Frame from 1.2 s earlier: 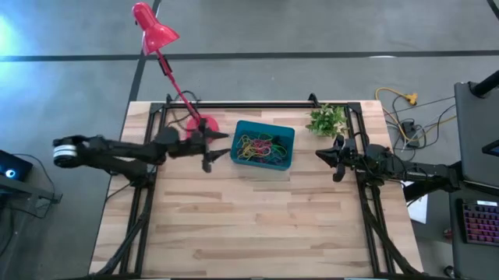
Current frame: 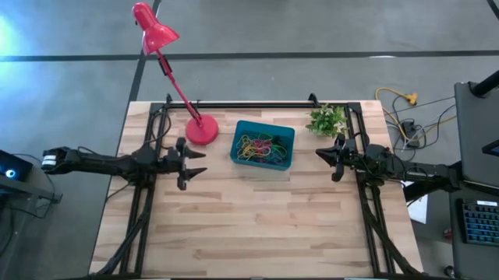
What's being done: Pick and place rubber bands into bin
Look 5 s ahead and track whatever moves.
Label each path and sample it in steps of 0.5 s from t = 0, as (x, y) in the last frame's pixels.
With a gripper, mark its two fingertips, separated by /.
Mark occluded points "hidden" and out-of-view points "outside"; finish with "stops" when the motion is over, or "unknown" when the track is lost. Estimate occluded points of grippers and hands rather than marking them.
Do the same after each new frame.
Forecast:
robot's left gripper: (207, 155)/(207, 167) (204, 163)/(204, 175) (201, 167)/(199, 179) (201, 170)/(198, 182) stops

